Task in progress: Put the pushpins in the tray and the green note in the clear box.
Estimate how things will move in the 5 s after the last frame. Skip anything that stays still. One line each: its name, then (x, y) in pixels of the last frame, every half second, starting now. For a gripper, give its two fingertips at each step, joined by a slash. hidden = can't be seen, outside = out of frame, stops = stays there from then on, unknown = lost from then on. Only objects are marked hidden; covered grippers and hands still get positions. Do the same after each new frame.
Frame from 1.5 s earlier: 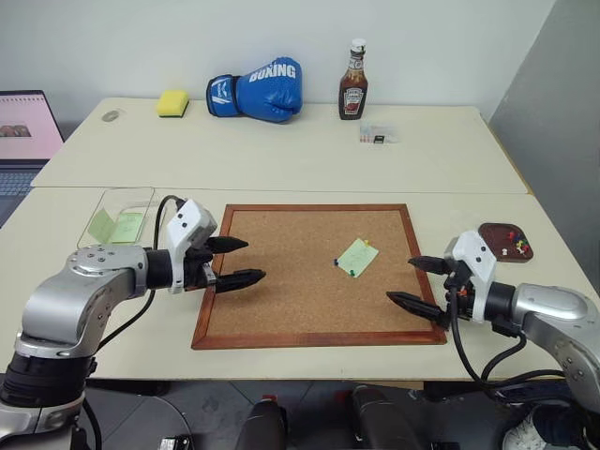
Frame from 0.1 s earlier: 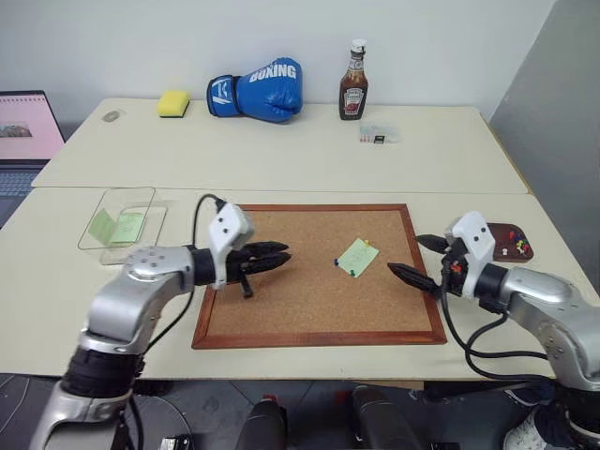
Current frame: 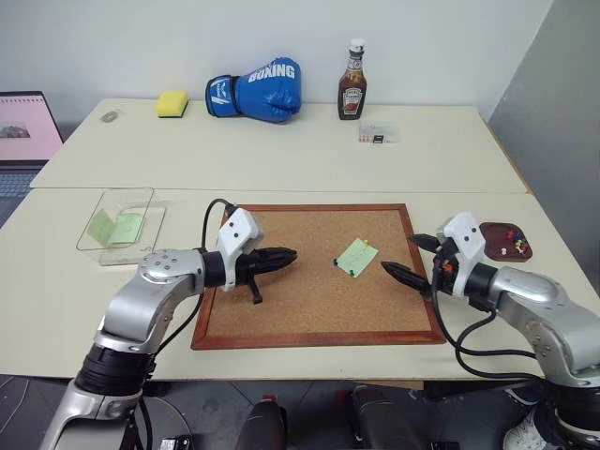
yellow pushpin: (367, 242) (365, 241) (363, 241) (363, 241) (363, 241) hidden hidden hidden hidden (502, 233) hidden
left gripper: (296, 252)/(296, 256) (302, 259)/(302, 263) (308, 266)/(307, 269) (310, 269)/(309, 272) (309, 268)/(308, 271) (311, 269)/(310, 272) (312, 272)/(311, 275) stops
right gripper: (408, 237)/(382, 262) (392, 234)/(367, 255) (376, 232)/(353, 248) (366, 233)/(351, 243) (362, 238)/(358, 242) (405, 233)/(401, 236) (458, 229)/(454, 231) (502, 227)/(498, 229) (504, 228)/(497, 230) (505, 228)/(496, 230) (516, 208)/(491, 206)

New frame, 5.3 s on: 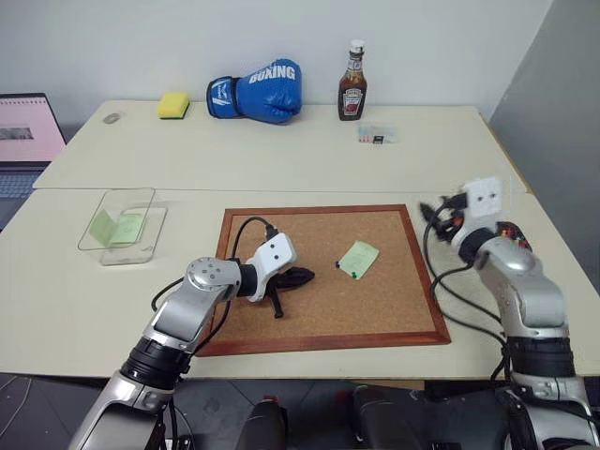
green pushpin: (353, 275) hidden (356, 271) (356, 271) (356, 271) (355, 271) (360, 252) hidden hidden hidden hidden
right gripper: (459, 192)/(420, 204) (373, 248)/(355, 266) (344, 262)/(334, 281) (352, 259)/(341, 277) (354, 263)/(346, 276) (351, 267)/(349, 271) (357, 248)/(355, 251) (467, 223)/(464, 226) (500, 224)/(496, 227) (507, 228)/(496, 231) (479, 199)/(447, 207)

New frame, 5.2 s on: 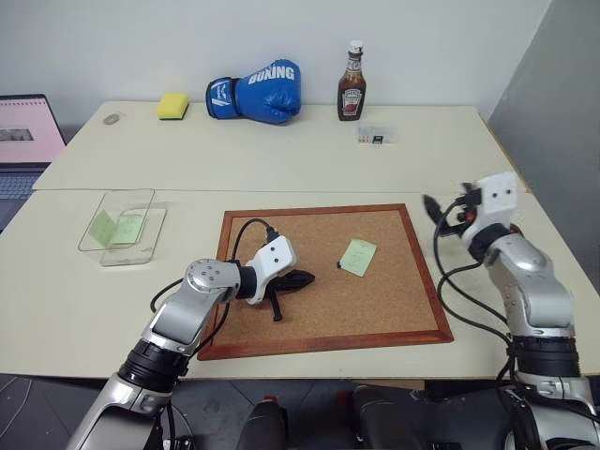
blue pushpin: (338, 264) (338, 264) (338, 264) (338, 264) (340, 247) (369, 220) (394, 201) hidden hidden hidden hidden
green note: (357, 257) (357, 257) (357, 257) (357, 257) (362, 254) (364, 244) (356, 246) (352, 247) stops
left gripper: (315, 276)/(314, 278) (315, 276)/(314, 278) (315, 276)/(314, 278) (315, 276)/(314, 278) (315, 277)/(314, 279) (317, 276)/(316, 279) (322, 257)/(327, 270) (332, 250)/(341, 272) (349, 247)/(358, 274) (361, 246)/(370, 276) (360, 246)/(368, 276)
right gripper: (464, 185)/(424, 196) (356, 245)/(337, 277) (340, 247)/(323, 274) (333, 259)/(329, 266) (337, 244)/(336, 247) (366, 216)/(365, 218) (392, 197)/(390, 200) (449, 203)/(446, 206) (485, 222)/(481, 224) (502, 230)/(498, 233) (500, 229)/(495, 232)

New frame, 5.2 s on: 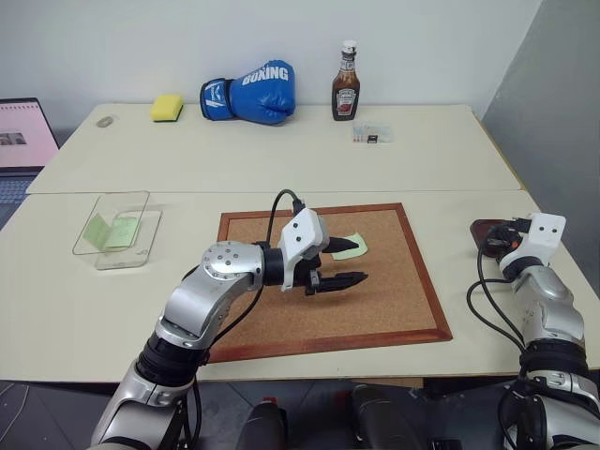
green note: (348, 247) (347, 247) (346, 247) (346, 247) (345, 247) (345, 247) (346, 247) (346, 247) (346, 249) (343, 249) (335, 245)
left gripper: (359, 246)/(367, 276) (358, 245)/(367, 276) (357, 245)/(366, 276) (352, 244)/(362, 274) (331, 236)/(340, 264) (322, 239)/(331, 266) (312, 241)/(322, 268) (306, 242)/(316, 269) (306, 241)/(317, 267) (305, 234)/(318, 259) (308, 228)/(322, 251)
right gripper: (500, 229)/(493, 232) (502, 228)/(491, 232) (505, 223)/(493, 227) (496, 209)/(490, 211) (416, 230)/(413, 234) (399, 233)/(388, 241) (382, 235)/(363, 247) (368, 238)/(350, 248) (361, 240)/(355, 245) (358, 235)/(356, 237) (349, 226)/(347, 229)

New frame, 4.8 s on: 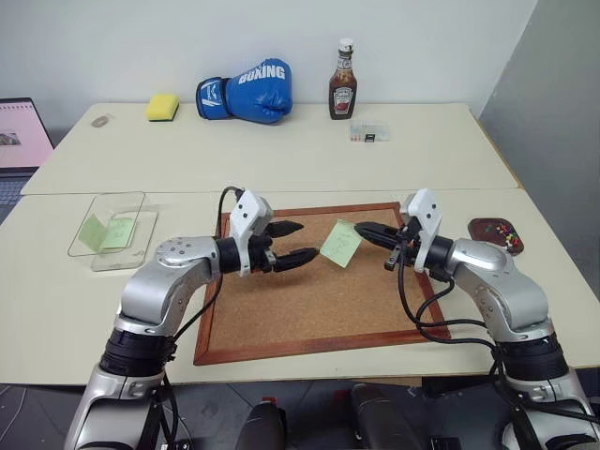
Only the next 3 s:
green note: (341, 244) (326, 247) (317, 250) (305, 246) (250, 226) (167, 224) (118, 224)
left gripper: (304, 226)/(319, 251) (314, 231)/(328, 252) (325, 239)/(332, 249) (317, 239)/(318, 241) (254, 216)/(258, 218) (153, 201)/(168, 203) (86, 194)/(116, 196)
right gripper: (355, 225)/(353, 228) (339, 227)/(337, 230) (329, 229)/(327, 232) (330, 223)/(323, 236) (334, 200)/(317, 236) (320, 182)/(302, 221) (314, 172)/(294, 213)

